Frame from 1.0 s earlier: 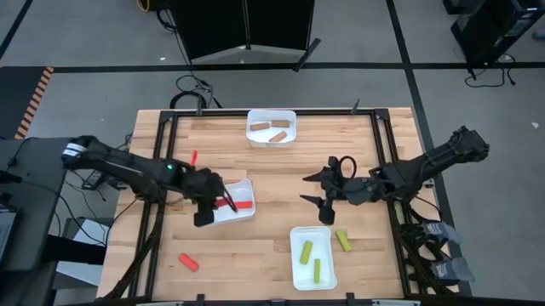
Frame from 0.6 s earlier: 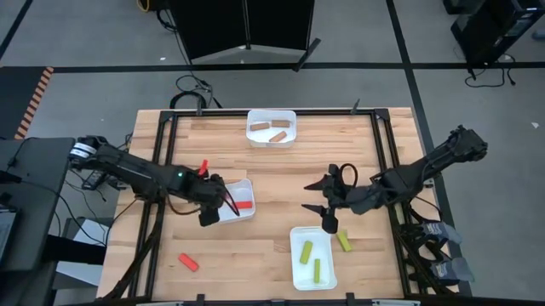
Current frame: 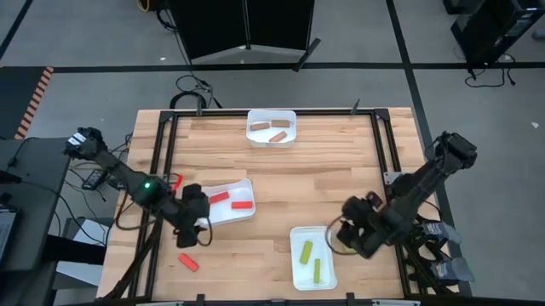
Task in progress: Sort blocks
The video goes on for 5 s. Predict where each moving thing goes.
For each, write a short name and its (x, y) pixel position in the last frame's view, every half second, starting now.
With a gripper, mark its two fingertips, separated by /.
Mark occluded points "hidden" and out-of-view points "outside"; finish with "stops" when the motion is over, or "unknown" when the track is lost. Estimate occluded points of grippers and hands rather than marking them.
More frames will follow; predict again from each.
red block: (188, 262) (188, 262) (188, 262) (188, 262) (188, 262) (188, 262) hidden hidden hidden (210, 225) (220, 212)
green block: (343, 241) (343, 241) (342, 241) (334, 244) (325, 247) (318, 249) (318, 247) stops
robot's left gripper: (208, 213)/(207, 229) (206, 220)/(204, 235) (206, 221)/(204, 236) (204, 224)/(202, 239) (205, 226)/(204, 240) (195, 239)/(193, 254) (188, 251)/(184, 266) (193, 256)/(189, 270) (192, 256)/(190, 262) (215, 222)/(216, 228) (227, 196)/(228, 201)
robot's right gripper: (340, 222)/(349, 210) (344, 243)/(353, 233) (342, 246)/(351, 238) (348, 236)/(352, 232) (321, 252)/(322, 245) (314, 254)/(316, 235) (311, 237)/(313, 220) (310, 236)/(312, 220) (310, 236)/(312, 220) (307, 232)/(308, 216) (303, 231)/(304, 214)

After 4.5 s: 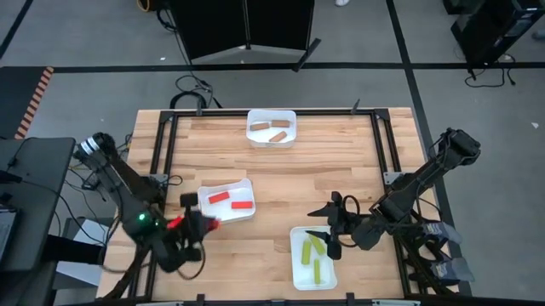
red block: (210, 225) (220, 212) (229, 198) stops
robot's left gripper: (215, 222)/(216, 228) (227, 196)/(228, 201) (229, 180)/(234, 195) (217, 177)/(217, 178) (209, 176)/(209, 176) (210, 183)/(210, 183) (213, 180)/(213, 180) (209, 160)/(210, 161) stops
robot's right gripper: (307, 232)/(308, 216) (303, 231)/(304, 214) (301, 227)/(302, 211) (303, 199)/(303, 198) (333, 184)/(333, 184) (340, 182)/(340, 182) stops

